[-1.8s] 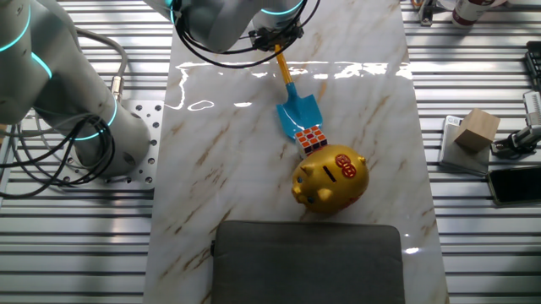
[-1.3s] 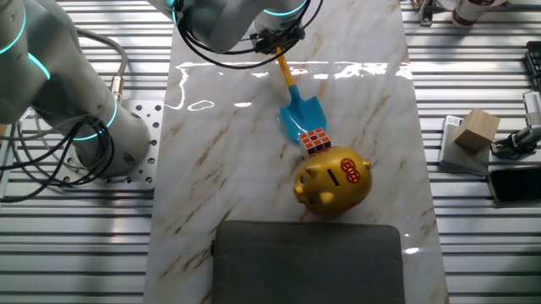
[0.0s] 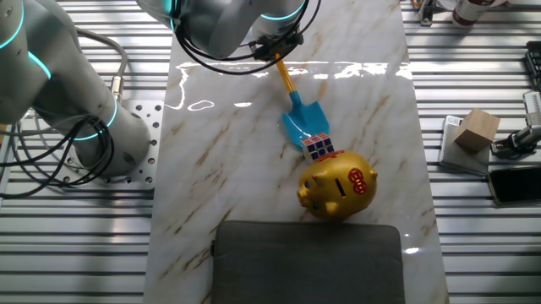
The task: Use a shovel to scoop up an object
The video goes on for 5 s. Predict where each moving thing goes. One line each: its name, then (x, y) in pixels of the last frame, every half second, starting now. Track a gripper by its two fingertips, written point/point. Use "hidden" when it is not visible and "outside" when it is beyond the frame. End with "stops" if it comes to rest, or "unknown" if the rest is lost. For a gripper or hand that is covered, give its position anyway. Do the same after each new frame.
blue and yellow toy shovel: (292, 89) (292, 91) (292, 91) (292, 91) (290, 90) (289, 89) (288, 87) (291, 82) (300, 77) (314, 70) (329, 62)
Rubik's cube: (318, 149) (311, 142) (308, 136) (308, 134) (303, 130) (300, 129) (300, 125) (304, 121) (316, 115) (333, 106) (352, 96)
gripper: (273, 59)/(278, 57) (274, 60)/(280, 58) (273, 60)/(279, 58) (274, 61)/(279, 60) (273, 61)/(278, 59) (275, 60)/(281, 59) (275, 57)/(280, 57) (279, 54)/(284, 53) (290, 49)/(295, 48) (302, 43)/(307, 42) (315, 36)/(321, 35)

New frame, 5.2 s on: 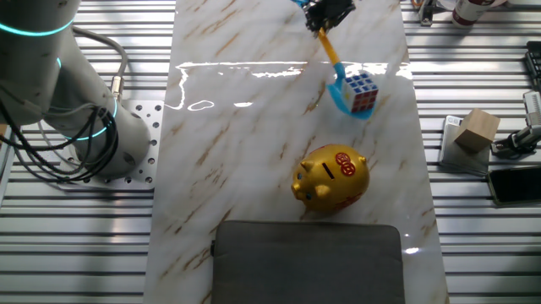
blue and yellow toy shovel: (335, 59) (344, 56) (348, 55) (351, 54) stops
Rubik's cube: (359, 92) (370, 89) (375, 86) (378, 83) (382, 82) (386, 80) stops
gripper: (318, 35)/(323, 34) (325, 33)/(331, 32) (328, 35)/(333, 33) (328, 35)/(333, 33) (328, 36)/(333, 34) (329, 37)/(333, 34) (329, 38)/(333, 35) (329, 39)/(333, 36) (328, 39)/(333, 36) (325, 40)/(336, 33) (329, 35)/(336, 31)

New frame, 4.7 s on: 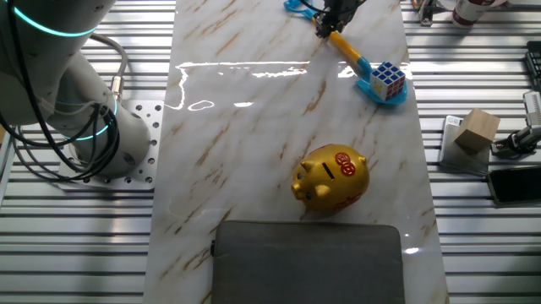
gripper: (325, 40)/(336, 33) (329, 35)/(336, 31) (331, 45)/(335, 42) (326, 55)/(326, 55) (325, 56)/(325, 56) (324, 56)/(324, 56) (325, 56)/(325, 56) (338, 72)/(338, 72) (348, 93)/(348, 93) (353, 106)/(353, 106) (353, 109)/(353, 109)

